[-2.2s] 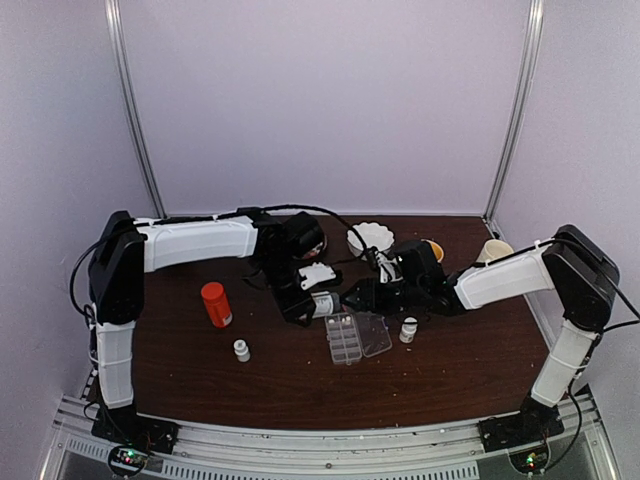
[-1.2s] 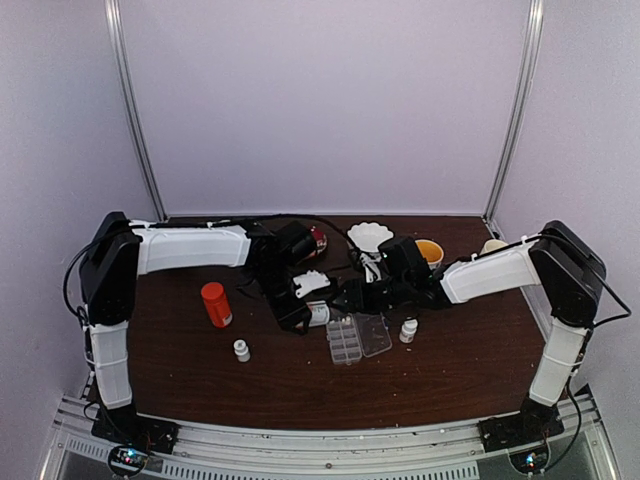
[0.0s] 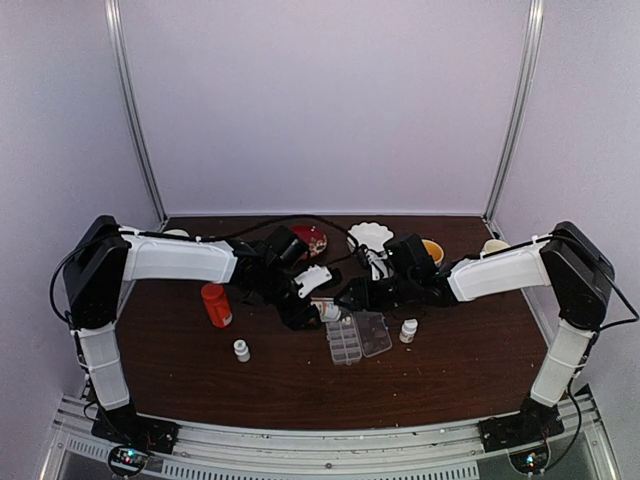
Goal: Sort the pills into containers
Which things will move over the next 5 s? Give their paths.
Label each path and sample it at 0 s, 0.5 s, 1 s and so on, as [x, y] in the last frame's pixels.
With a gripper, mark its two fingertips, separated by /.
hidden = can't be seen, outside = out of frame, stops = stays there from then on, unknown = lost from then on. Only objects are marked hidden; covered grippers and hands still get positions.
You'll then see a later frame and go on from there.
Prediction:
white pill bottle with orange label: [322, 310] [318, 310] [319, 312] [319, 314] [316, 314] [318, 312] [315, 313] [318, 310] [320, 311] [318, 304] [315, 277]
grey bottle cap: [343, 298] [342, 297] [340, 288] [346, 283] [336, 296] [341, 287] [331, 302] [338, 289] [344, 287] [353, 264] [356, 244]
robot's left gripper: [310, 310]/[318, 326] [302, 311]/[311, 326] [303, 314]/[312, 328] [303, 315]/[312, 330] [301, 316]/[310, 330] [302, 315]/[310, 329] [302, 316]/[310, 330] [303, 314]/[312, 328] [305, 316]/[313, 330] [304, 314]/[311, 329] [310, 283]/[316, 299]
robot's right gripper: [336, 301]/[350, 302] [336, 299]/[350, 301] [334, 291]/[349, 290] [341, 288]/[356, 287] [328, 304]/[343, 303] [334, 288]/[350, 287] [325, 307]/[340, 306] [329, 291]/[344, 290] [339, 283]/[354, 283] [347, 266]/[360, 266] [351, 248]/[358, 244]

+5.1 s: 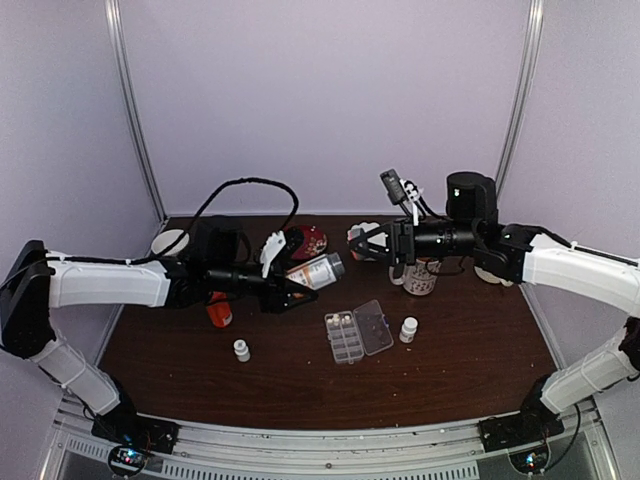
white pill bottle with orange label: [315, 273] [296, 237] [302, 238] [312, 256] [317, 274] [315, 280] [309, 282] [301, 293] [295, 295] [293, 285] [296, 266]
grey bottle cap: [356, 241] [373, 228] [359, 230] [346, 241] [342, 256] [342, 265] [339, 269] [333, 286] [326, 289] [321, 278] [322, 258]
robot's left gripper: [310, 278]/[316, 295] [301, 239]/[305, 261] [308, 241]/[309, 263] [319, 262]/[321, 284] [326, 282]/[323, 300] [322, 297]/[312, 311] [318, 291]/[303, 304] [306, 308]/[292, 321] [303, 309]/[290, 323] [294, 292]/[288, 313] [297, 265]/[296, 289]
robot's right gripper: [352, 244]/[359, 240] [369, 229]/[369, 222] [358, 233]/[357, 226] [335, 247]/[339, 238] [339, 271]/[340, 251] [336, 284]/[332, 257] [331, 284]/[328, 251] [330, 311]/[323, 276] [323, 313]/[316, 279] [311, 294]/[318, 275] [312, 254]/[321, 256]

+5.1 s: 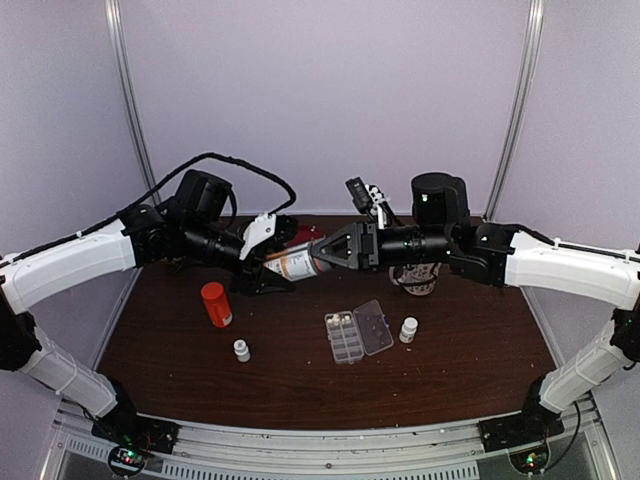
white pill bottle with orange label: [297, 262] [302, 263] [308, 260] [315, 256] [317, 261] [318, 269] [317, 274] [316, 274] [315, 272] [313, 273] [306, 261]
grey bottle cap: [322, 254] [326, 257] [334, 255] [342, 250] [344, 255] [345, 263] [344, 269] [342, 269] [341, 266] [338, 268] [329, 258]
robot's left gripper: [297, 263]/[296, 288] [297, 261]/[297, 287] [308, 254]/[308, 281] [314, 254]/[314, 281] [318, 261]/[317, 287] [319, 269]/[316, 295] [319, 275]/[315, 300] [317, 276]/[313, 301] [315, 271]/[313, 297] [311, 269]/[310, 295] [298, 254]/[299, 280]
robot's right gripper: [312, 253]/[322, 257] [315, 254]/[325, 266] [338, 241]/[357, 240] [383, 263]/[398, 219] [363, 291]/[361, 231] [352, 294]/[348, 245] [347, 287]/[343, 252] [343, 285]/[341, 253] [337, 269]/[349, 257] [332, 259]/[347, 270] [323, 244]/[333, 267]

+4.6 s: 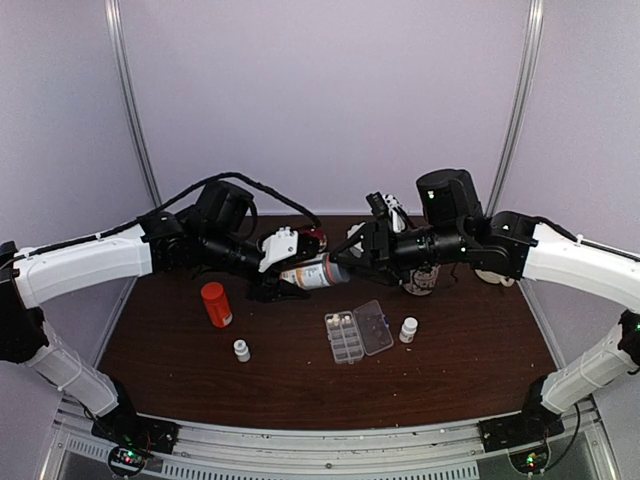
white pill bottle with orange label: [313, 273] [304, 258] [313, 264] [319, 270] [317, 277] [317, 278] [315, 278] [315, 277] [315, 273] [318, 257] [320, 256]
grey bottle cap: [337, 268] [327, 255] [336, 260] [342, 265] [340, 272] [340, 274] [338, 273] [337, 273] [337, 268] [341, 250] [344, 250]
robot's left gripper: [310, 269]/[309, 295] [297, 250]/[298, 276] [308, 248]/[310, 274] [316, 267]/[315, 293] [315, 274]/[313, 300] [316, 275]/[313, 301] [314, 276]/[311, 302] [314, 276]/[311, 302] [312, 271]/[310, 298] [315, 251]/[315, 278] [316, 231]/[318, 258]
robot's right gripper: [331, 259]/[345, 271] [324, 241]/[332, 266] [356, 221]/[366, 254] [359, 284]/[359, 236] [346, 307]/[339, 249] [342, 287]/[341, 248] [341, 292]/[340, 249] [341, 290]/[339, 254] [336, 286]/[340, 257] [337, 266]/[351, 255] [328, 256]/[350, 253]

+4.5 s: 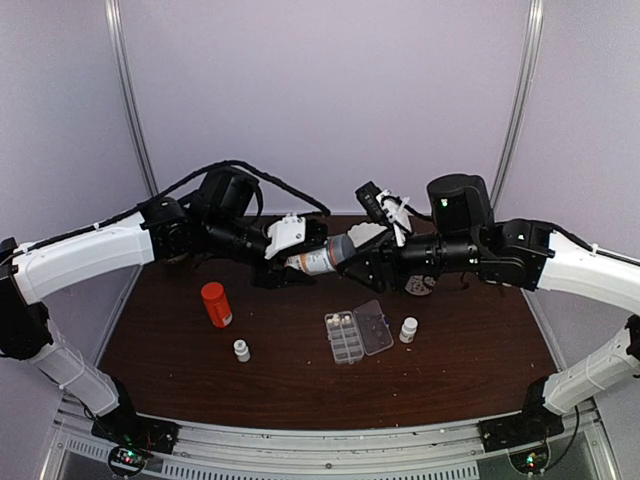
white pill bottle with orange label: [318, 257] [320, 256] [322, 255] [322, 259] [321, 259] [319, 261] [317, 266] [330, 246] [347, 255] [361, 274] [365, 278]
grey bottle cap: [341, 250] [343, 250] [346, 249] [346, 253] [346, 253] [344, 255] [343, 257] [347, 237] [354, 242] [363, 259] [366, 264]
robot's left gripper: [315, 254]/[314, 281] [316, 231]/[318, 258] [323, 244]/[322, 271] [322, 256]/[320, 283] [323, 257]/[320, 284] [322, 257]/[320, 284] [317, 264]/[315, 291] [278, 214]/[299, 259] [215, 215]/[252, 231] [211, 233]/[248, 248] [210, 236]/[247, 250]
robot's right gripper: [338, 269]/[351, 256] [328, 256]/[348, 255] [347, 265]/[363, 228] [342, 276]/[352, 235] [338, 270]/[347, 236] [338, 263]/[346, 236] [333, 267]/[343, 243] [346, 242]/[362, 226] [338, 245]/[355, 234] [358, 266]/[372, 254] [349, 266]/[374, 243]

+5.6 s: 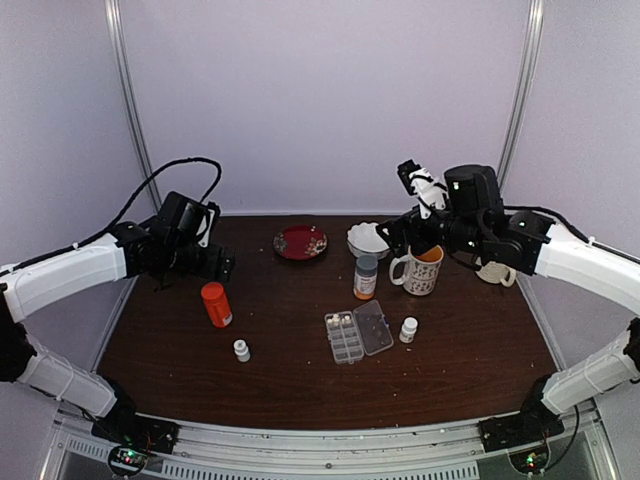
red-orange pill bottle: [216, 304] [217, 304] [217, 304] [252, 290] [270, 302] [276, 303] [285, 305] [307, 318] stops
robot's left gripper: [196, 256]/[233, 264] [193, 281]/[230, 289] [206, 293]/[225, 296] [239, 275]/[258, 281] [257, 284]/[275, 293] [262, 285]/[281, 293] [266, 287]/[284, 295] [294, 298]/[313, 308] [289, 300]/[326, 318] [257, 279]/[296, 294] [212, 277]/[250, 286]
robot's right gripper: [378, 228]/[414, 210] [403, 230]/[439, 219] [408, 243]/[444, 231] [407, 257]/[441, 246] [391, 272]/[424, 257] [358, 260]/[393, 245] [355, 255]/[389, 244] [369, 270]/[402, 259] [388, 291]/[420, 279] [351, 306]/[386, 289] [306, 302]/[345, 285]

